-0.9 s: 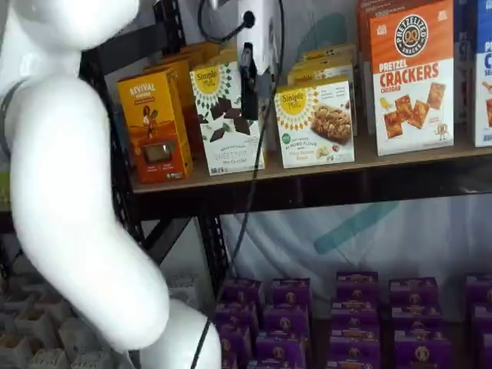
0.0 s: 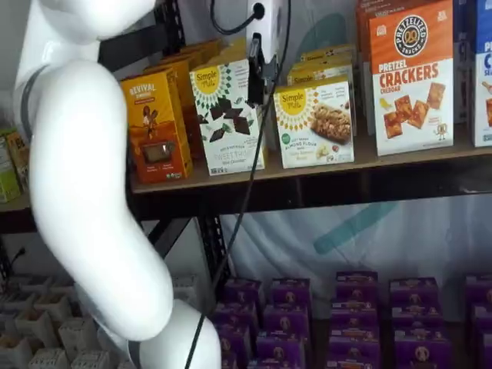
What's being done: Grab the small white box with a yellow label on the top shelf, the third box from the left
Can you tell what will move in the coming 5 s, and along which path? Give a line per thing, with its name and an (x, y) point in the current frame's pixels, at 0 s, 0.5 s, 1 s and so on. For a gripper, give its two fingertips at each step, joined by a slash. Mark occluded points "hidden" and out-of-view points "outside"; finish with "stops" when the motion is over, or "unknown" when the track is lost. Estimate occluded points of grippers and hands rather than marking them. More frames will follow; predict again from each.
white and yellow almond flour bars box: (315, 123) (315, 123) (315, 123) (315, 123) (315, 123) (315, 123) (315, 123) (315, 123) (314, 124) (307, 126) (298, 131)
gripper: (256, 101)/(267, 77) (276, 103)/(284, 80) (289, 110)/(296, 93) (292, 116)/(298, 98) (296, 115)/(302, 96) (295, 115)/(300, 100) (296, 114)/(300, 102) (298, 112)/(301, 102) (298, 111)/(300, 103) (291, 112)/(294, 104) (279, 117)/(283, 109)

